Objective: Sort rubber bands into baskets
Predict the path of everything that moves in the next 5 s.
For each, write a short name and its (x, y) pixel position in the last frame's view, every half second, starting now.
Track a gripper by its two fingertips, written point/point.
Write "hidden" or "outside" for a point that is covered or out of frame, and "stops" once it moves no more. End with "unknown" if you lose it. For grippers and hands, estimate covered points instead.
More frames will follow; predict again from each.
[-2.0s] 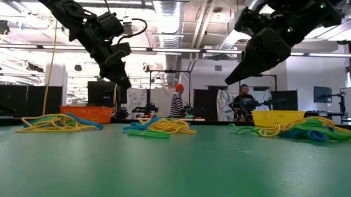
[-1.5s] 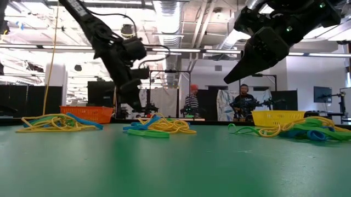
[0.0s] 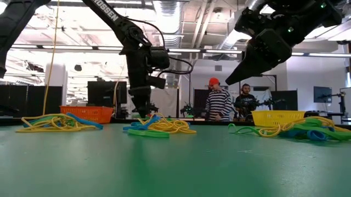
green rubber band: (138, 116) (124, 108) (109, 99) hidden hidden hidden hidden hidden hidden hidden hidden
robot's left gripper: (142, 117)/(142, 117) (136, 86)/(136, 86) (113, 91)/(113, 91) (91, 99)/(91, 99) (84, 104)/(86, 104) (83, 103)/(85, 102) (69, 85)/(69, 82) (48, 102)/(50, 100) (63, 110)/(66, 109) (56, 123)/(59, 123) (57, 123)/(57, 123)

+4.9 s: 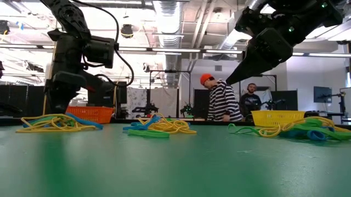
robot's left gripper: (57, 123)/(57, 123) (74, 109)/(74, 109) (107, 77)/(107, 77) (101, 80)/(101, 80) (95, 101)/(95, 101) (90, 106)/(93, 107) (107, 104)/(111, 104) (139, 97)/(142, 97) (142, 116)/(146, 116) (143, 122)/(147, 123) (145, 121)/(149, 120)

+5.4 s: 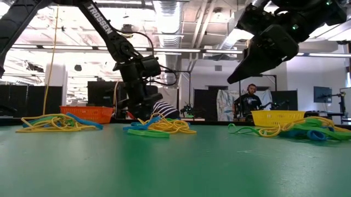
green rubber band: hidden hidden (120, 99) (104, 84) hidden hidden hidden hidden hidden hidden hidden
robot's left gripper: (144, 130)/(148, 130) (141, 122)/(141, 122) (116, 90)/(116, 90) (96, 87)/(96, 87) (82, 107)/(82, 107) (83, 106)/(85, 108) (89, 96)/(93, 98) (103, 71)/(106, 71) (111, 55)/(114, 53) (116, 50)/(119, 47) (118, 45)/(120, 42)

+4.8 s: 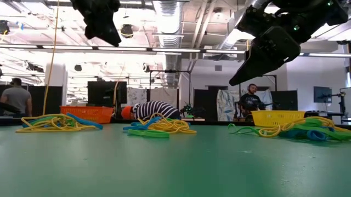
yellow rubber band: (162, 123) (162, 123) (162, 123) (162, 123) (162, 123) (163, 121) (165, 115) (168, 109) (183, 94) (232, 83) (256, 87)
robot's right gripper: (231, 84)/(230, 84) (205, 89)/(205, 89) (174, 106)/(176, 105) (163, 119)/(166, 117) (165, 120)/(166, 119) (165, 119)/(166, 118) (159, 126)/(160, 125) (170, 116)/(170, 115) (190, 65)/(190, 65) (226, 56)/(226, 56) (252, 67)/(252, 67)

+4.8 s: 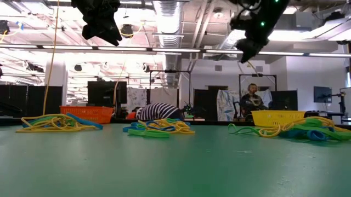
yellow rubber band: (251, 84) (265, 91) (279, 99) (284, 104) (284, 108) (280, 108) (281, 112) hidden hidden hidden hidden
robot's right gripper: (243, 63)/(243, 62) (267, 72)/(267, 72) (277, 78)/(277, 77) (280, 92)/(280, 91) (279, 99)/(283, 95) (273, 95)/(280, 90) (272, 102)/(279, 100) (259, 100)/(266, 100) (228, 84)/(230, 89) (203, 82)/(204, 86) (183, 120)/(185, 121)

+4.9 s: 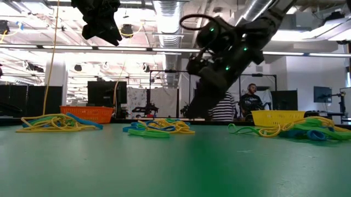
yellow rubber band: (171, 126) (171, 126) (171, 126) (171, 126) (171, 126) (171, 126) (172, 125) (171, 117) (171, 108) (176, 79) (184, 91)
robot's right gripper: (186, 116)/(188, 118) (181, 121)/(182, 122) (181, 122)/(182, 122) (178, 129)/(180, 129) (179, 126)/(181, 126) (178, 121)/(180, 122) (179, 121)/(180, 122) (182, 101)/(183, 101) (182, 92)/(183, 93) (181, 38)/(181, 39) (191, 56)/(191, 56)

